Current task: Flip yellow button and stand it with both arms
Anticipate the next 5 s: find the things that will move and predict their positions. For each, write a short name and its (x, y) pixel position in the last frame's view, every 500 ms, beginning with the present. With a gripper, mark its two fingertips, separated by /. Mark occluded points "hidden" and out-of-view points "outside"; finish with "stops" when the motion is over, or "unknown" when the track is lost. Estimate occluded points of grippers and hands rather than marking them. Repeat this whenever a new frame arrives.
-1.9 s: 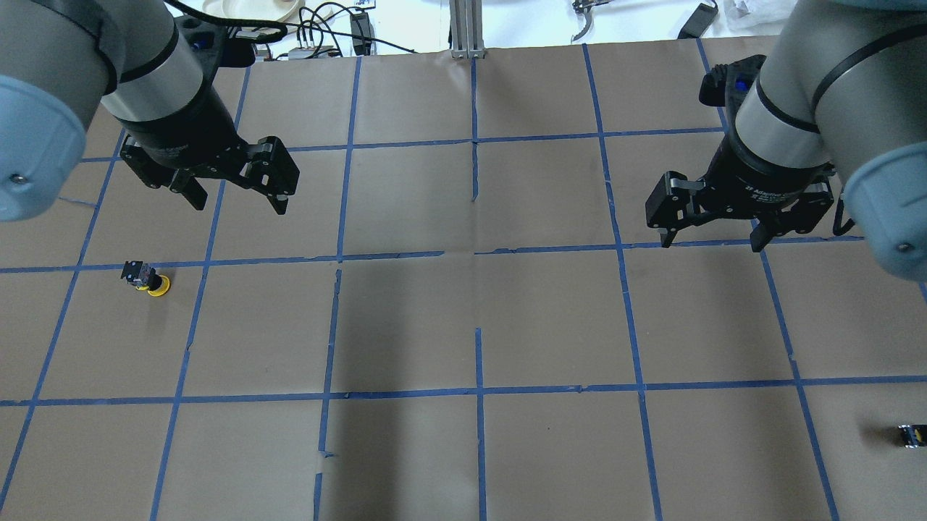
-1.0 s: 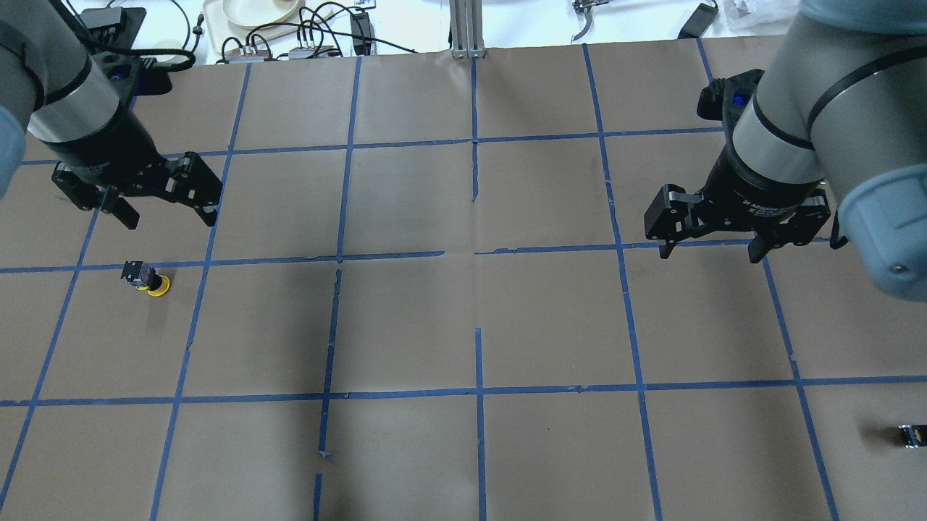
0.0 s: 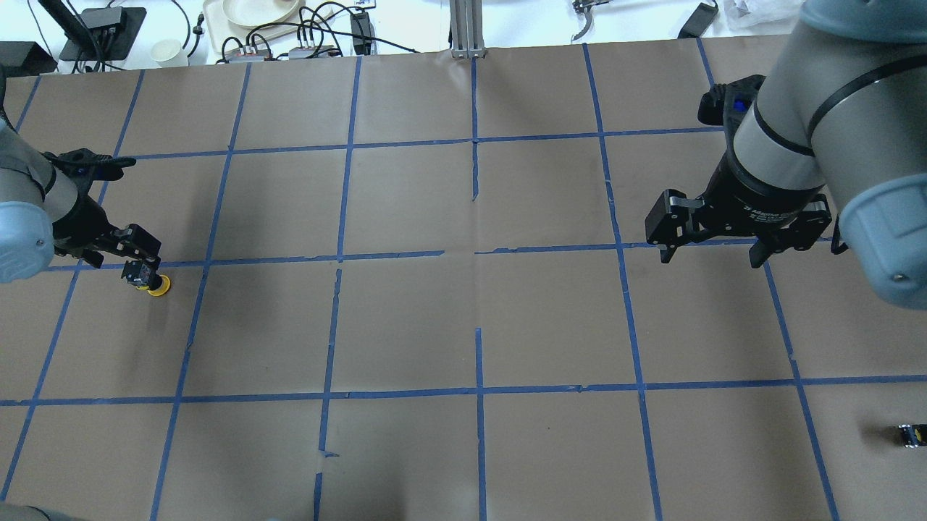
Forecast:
yellow push button: (146, 279) (146, 279) (152, 273) (205, 259) (320, 257) (433, 220) (505, 184) (539, 151) (555, 122) (560, 123) (565, 124)
robot's left gripper: (104, 263)/(156, 265) (115, 273)/(163, 275) (135, 270)/(155, 271) (183, 253)/(199, 254) (299, 256)/(310, 251) (423, 228)/(428, 217) (485, 199)/(481, 184) (517, 175)/(507, 159) (533, 144)/(521, 129) (542, 146)/(531, 131) (542, 146)/(531, 131)
robot's right gripper: (669, 257)/(752, 261) (669, 257)/(752, 262) (668, 256)/(752, 261) (666, 250)/(749, 256) (663, 244)/(746, 252) (646, 198)/(720, 231) (629, 122)/(679, 189) (617, 86)/(649, 168) (585, 97)/(619, 179) (573, 63)/(606, 152) (570, 75)/(600, 153)

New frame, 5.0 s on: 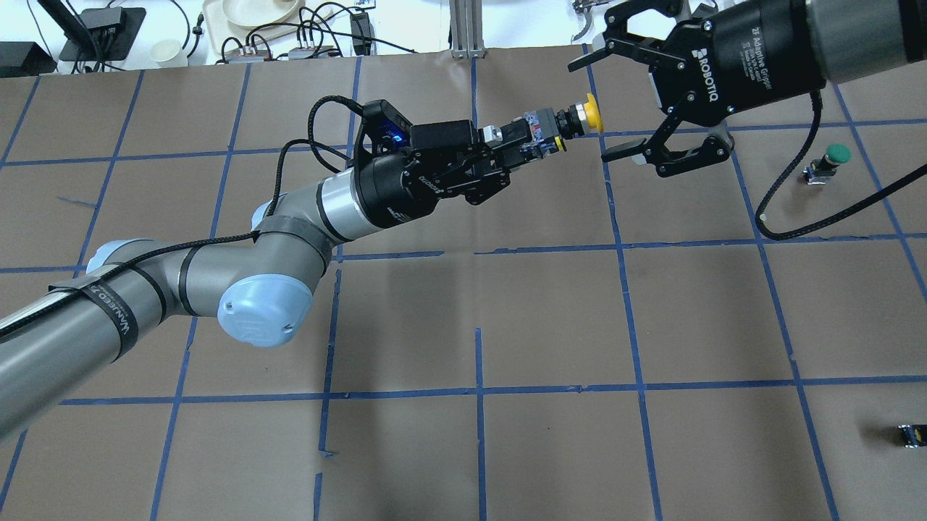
yellow push button: (565, 124) (565, 124) (574, 118) (600, 113) (666, 140) (772, 203) (833, 239) (847, 249) (861, 258) (869, 267) (871, 273)
robot's left gripper: (542, 146)/(531, 131) (542, 147)/(531, 131) (542, 139)/(512, 95) (530, 74)/outside (474, 30)/outside (391, 62)/outside (294, 146)/(365, 125) (237, 181)/(314, 180) (234, 187)/(311, 188) (230, 189)/(307, 189) (224, 195)/(302, 195)
robot's right gripper: (571, 73)/(601, 153) (571, 99)/(585, 138) (574, 95)/(589, 134) (620, 84)/(637, 121) (681, 109)/(703, 137) (784, 187)/(812, 192) (855, 232)/(879, 222) (872, 245)/(891, 230) (882, 255)/(897, 238) (877, 266)/(892, 249) (878, 271)/(894, 254)

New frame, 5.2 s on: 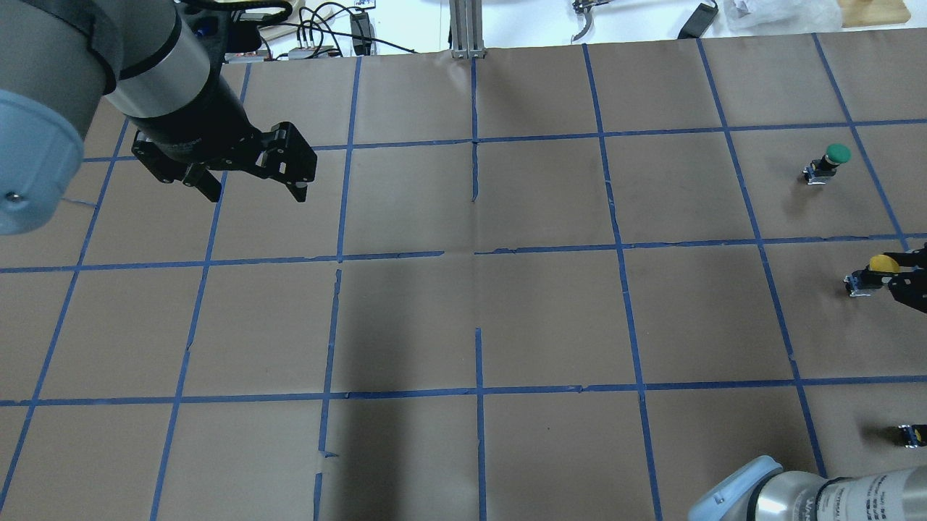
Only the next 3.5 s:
robot's right gripper: (879, 273)/(895, 256) (878, 281)/(902, 256) (900, 288)/outside (898, 255)/outside (834, 191)/(906, 203) (673, 201)/(755, 220) (644, 215)/(730, 232) (663, 211)/(752, 229)

